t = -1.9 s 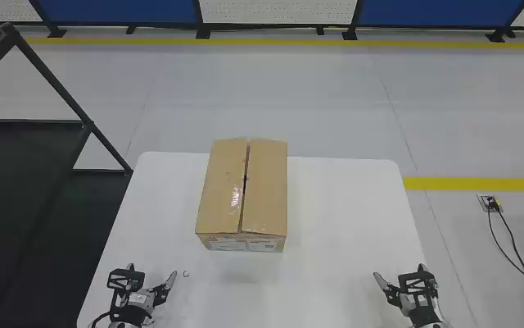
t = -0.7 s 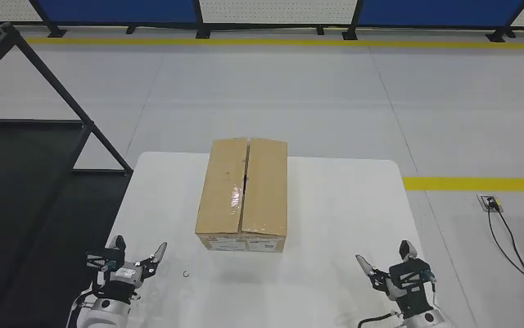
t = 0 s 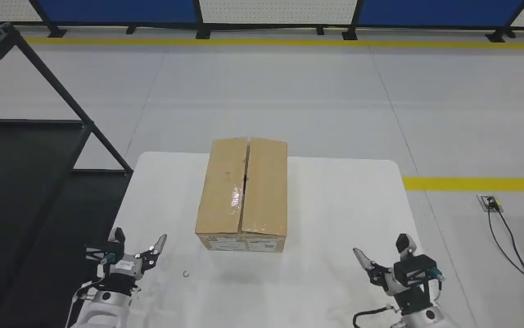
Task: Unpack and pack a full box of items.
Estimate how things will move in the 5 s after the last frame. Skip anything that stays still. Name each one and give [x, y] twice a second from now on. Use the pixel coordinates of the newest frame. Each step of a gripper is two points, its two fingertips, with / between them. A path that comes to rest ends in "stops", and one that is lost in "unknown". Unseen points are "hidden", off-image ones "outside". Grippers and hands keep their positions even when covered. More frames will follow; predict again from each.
brown cardboard box: [244, 197] [244, 197] [244, 197] [245, 197] [250, 197] [253, 198] [255, 198] [257, 198] [260, 198] [264, 198] [267, 196]
robot's left gripper: [115, 230]/[168, 237] [142, 215]/[189, 224] [153, 210]/[201, 222] [157, 213]/[203, 223] [168, 214]/[214, 227] [174, 215]/[220, 231] [181, 217]/[226, 235] [188, 217]/[233, 238] [201, 216]/[245, 240] [212, 216]/[255, 244] [223, 213]/[264, 243]
robot's right gripper: [351, 251]/[404, 235] [337, 244]/[391, 225] [324, 247]/[376, 223] [317, 251]/[368, 223] [308, 253]/[357, 224] [285, 261]/[325, 226] [273, 262]/[308, 227] [278, 248]/[309, 220] [285, 230]/[313, 206] [296, 222]/[323, 200] [325, 225]/[369, 210]

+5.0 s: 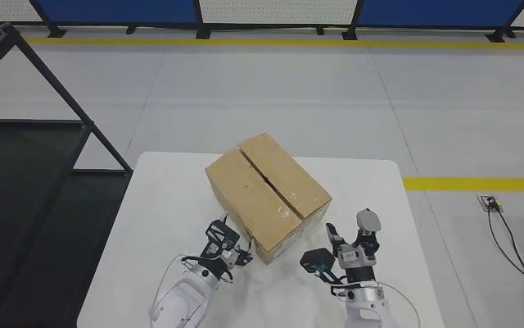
brown cardboard box: [267, 196] [271, 194] [274, 194] [274, 194] [274, 194] [274, 194] [275, 194] [277, 196] [280, 198] [285, 200] [287, 201]
robot's left gripper: [223, 213]/[264, 243] [242, 214]/[280, 250] [232, 207]/[274, 242] [137, 199]/[187, 209] [126, 195]/[174, 200] [141, 173]/[186, 177] [170, 162]/[211, 173] [180, 161]/[220, 176] [187, 167]/[225, 186] [194, 179]/[232, 200] [194, 182]/[233, 203]
robot's right gripper: [325, 225]/[369, 210] [332, 230]/[383, 219] [322, 232]/[372, 218] [310, 232]/[360, 214] [314, 235]/[365, 219] [316, 240]/[370, 225] [329, 254]/[387, 243] [332, 255]/[389, 244] [324, 254]/[378, 239] [312, 257]/[354, 234] [314, 251]/[351, 225]

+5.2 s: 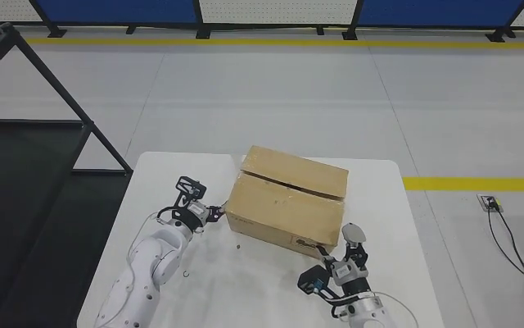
robot's left gripper: [195, 183]/[234, 204] [199, 184]/[237, 207] [203, 187]/[241, 210] [205, 189]/[243, 213] [172, 180]/[215, 195] [168, 180]/[212, 194] [189, 159]/[227, 181] [207, 157]/[241, 181] [203, 149]/[240, 170] [186, 144]/[228, 158] [171, 142]/[217, 152]
robot's right gripper: [315, 248]/[352, 223] [319, 243]/[358, 220] [318, 240]/[362, 218] [320, 239]/[378, 218] [333, 232]/[394, 214] [335, 233]/[397, 216] [347, 235]/[411, 222] [362, 243]/[429, 237] [359, 239]/[426, 231] [354, 234]/[418, 224] [351, 233]/[415, 222]

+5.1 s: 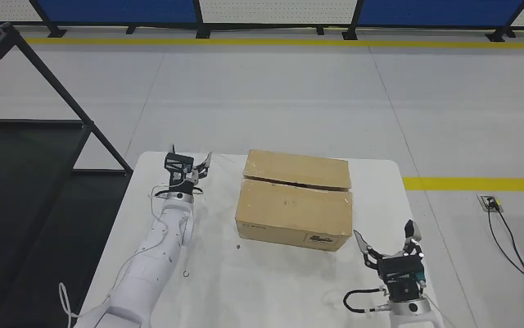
robot's left gripper: [168, 145]/[214, 154] [148, 157]/[196, 160] [127, 166]/[177, 162] [113, 185]/[165, 178] [99, 204]/[152, 191] [97, 215]/[149, 201] [144, 201]/[191, 206] [170, 180]/[210, 197] [177, 175]/[215, 195] [179, 173]/[216, 193] [148, 164]/[193, 172]
robot's right gripper: [350, 233]/[414, 221] [344, 229]/[407, 215] [337, 228]/[398, 210] [334, 227]/[394, 209] [326, 225]/[385, 203] [321, 224]/[379, 200] [319, 224]/[376, 199] [328, 229]/[387, 208] [332, 230]/[392, 210] stops

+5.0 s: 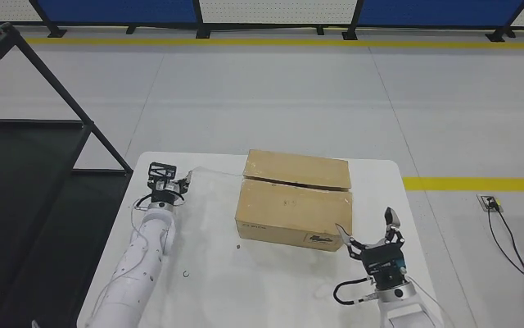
brown cardboard box: [295, 200] [295, 200] [295, 200] [295, 200] [295, 200] [292, 200] [286, 200] stops
robot's left gripper: [150, 164]/[194, 172] [128, 173]/[175, 175] [122, 179]/[168, 175] [140, 177]/[185, 181] [187, 177]/[222, 201] [189, 169]/[226, 189] [167, 164]/[209, 171] [161, 161]/[204, 166] [150, 160]/[195, 161] [134, 163]/[180, 158] [121, 168]/[165, 156]
robot's right gripper: [332, 227]/[392, 207] [330, 224]/[389, 203] [329, 222]/[388, 201] [331, 222]/[389, 202] [332, 226]/[390, 206] [343, 219]/[402, 206] [346, 214]/[402, 202] [333, 223]/[388, 204] [308, 226]/[358, 201] stops

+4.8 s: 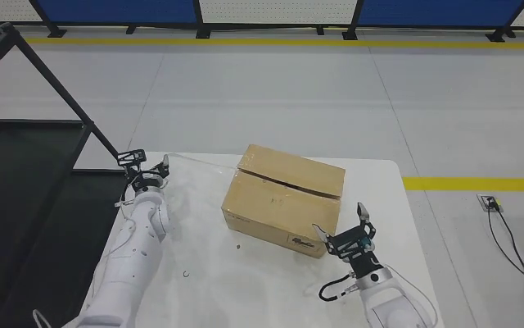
brown cardboard box: [284, 201] [284, 201] [284, 201] [284, 201] [284, 201] [289, 203] [293, 205] [289, 207] [287, 208] [278, 209] [278, 209]
robot's left gripper: [125, 166]/[169, 156] [118, 170]/[161, 156] [133, 165]/[177, 161] [182, 170]/[222, 187] [186, 175]/[224, 197] [201, 184]/[236, 213] [206, 196]/[238, 230] [206, 197]/[238, 231] [184, 197]/[219, 230] [165, 189]/[206, 210] [171, 179]/[208, 197]
robot's right gripper: [310, 227]/[361, 202] [311, 227]/[362, 202] [312, 224]/[364, 200] [329, 216]/[383, 200] [335, 213]/[389, 200] [360, 204]/[414, 203] [344, 192]/[391, 184] [335, 195]/[381, 183] [332, 200]/[378, 187] [326, 204]/[370, 187] [347, 192]/[397, 187]

